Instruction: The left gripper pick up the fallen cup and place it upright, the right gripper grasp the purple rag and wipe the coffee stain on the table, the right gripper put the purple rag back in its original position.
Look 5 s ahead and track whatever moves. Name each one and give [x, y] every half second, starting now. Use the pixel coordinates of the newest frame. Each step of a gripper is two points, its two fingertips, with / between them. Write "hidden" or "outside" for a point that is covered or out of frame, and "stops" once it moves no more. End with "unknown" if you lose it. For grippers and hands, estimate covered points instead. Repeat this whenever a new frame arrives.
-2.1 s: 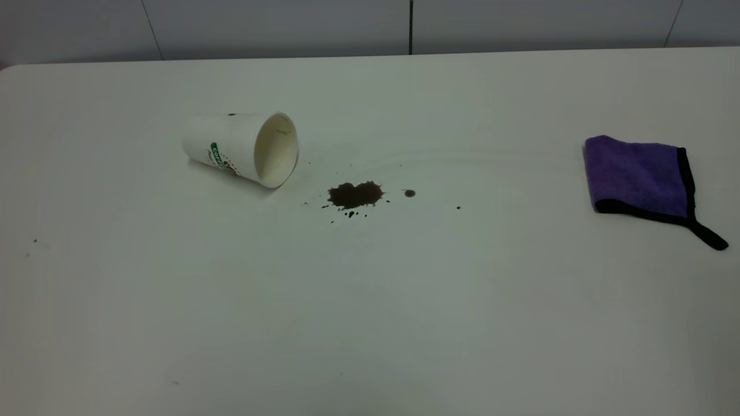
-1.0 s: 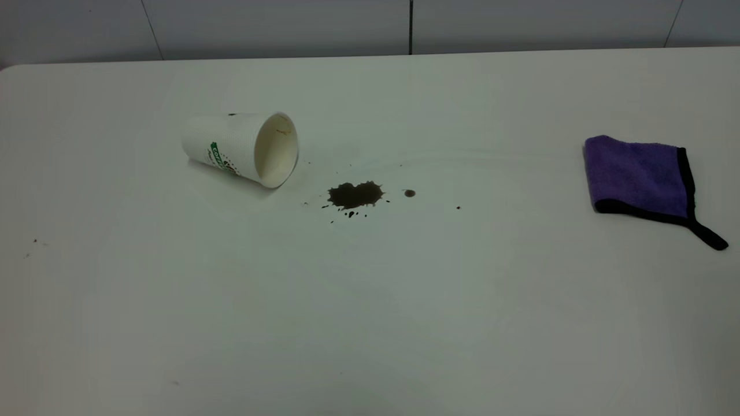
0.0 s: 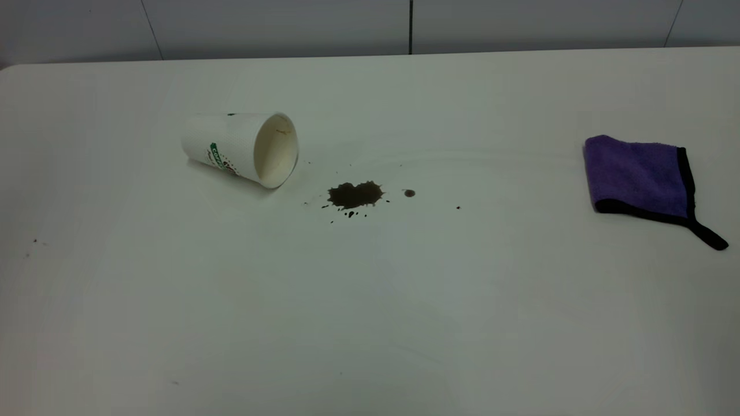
white paper cup: [240, 149] [240, 149] [238, 150] [238, 150] [240, 99] [242, 46] [237, 108] [238, 132] stops
robot's left gripper: outside outside/[9, 43] [189, 67]/[247, 111] [259, 111]/[301, 150] [213, 115]/[237, 138] [205, 17]/[205, 17] [196, 99]/[197, 99] [199, 112]/[232, 113] outside outside outside

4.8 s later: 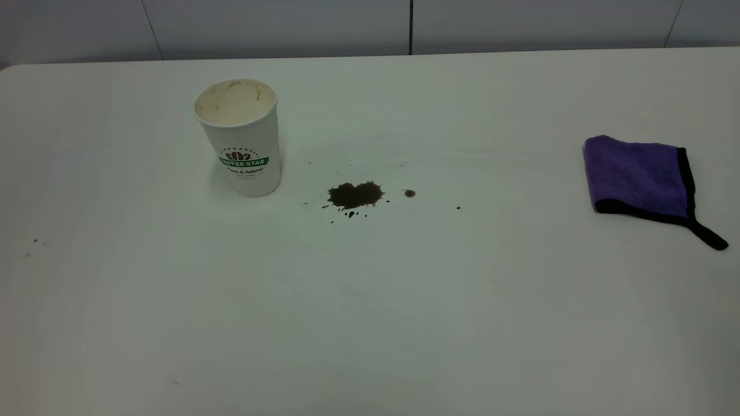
robot's right gripper: outside outside outside outside outside outside outside outside [694, 62]/outside [611, 137]/[667, 126] [597, 165]/[637, 157]

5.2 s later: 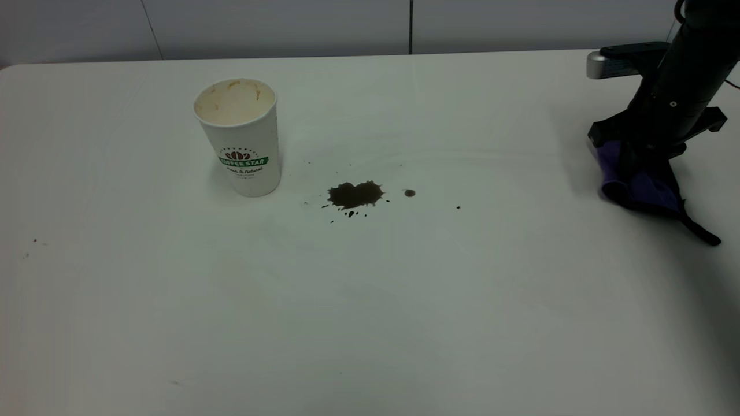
purple rag with black trim: [642, 183] [550, 184] [459, 185] [371, 204] [348, 204] [424, 186] [534, 172] [578, 166] stops
robot's right gripper: [607, 165]/[613, 164] [451, 116]/[454, 115] [406, 157]/[409, 157] [330, 200]/[334, 198] [294, 203]/[298, 202] [412, 143]/[416, 143] [529, 149]/[537, 149] [563, 68]/[612, 68] outside outside outside

